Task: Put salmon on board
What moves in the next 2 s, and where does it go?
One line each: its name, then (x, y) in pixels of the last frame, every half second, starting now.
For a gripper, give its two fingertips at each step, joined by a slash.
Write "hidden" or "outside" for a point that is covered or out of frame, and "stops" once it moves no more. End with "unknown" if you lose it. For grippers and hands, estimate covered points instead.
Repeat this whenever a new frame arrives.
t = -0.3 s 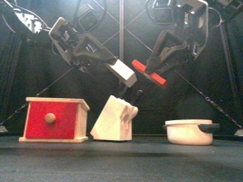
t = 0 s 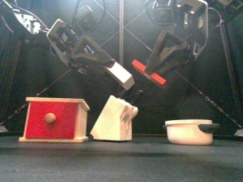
red flat bar: (149, 73) (169, 90) (195, 137) (191, 144) (188, 148)
white wooden block: (118, 75) (110, 83) (103, 81) stops
left gripper: (113, 65)/(106, 72) (105, 73)/(97, 79) (97, 71)/(90, 77) stops
right gripper: (147, 71)/(156, 74) (164, 87)/(173, 89) (189, 136)/(198, 134) (193, 140)/(200, 139) (196, 142)/(200, 142)

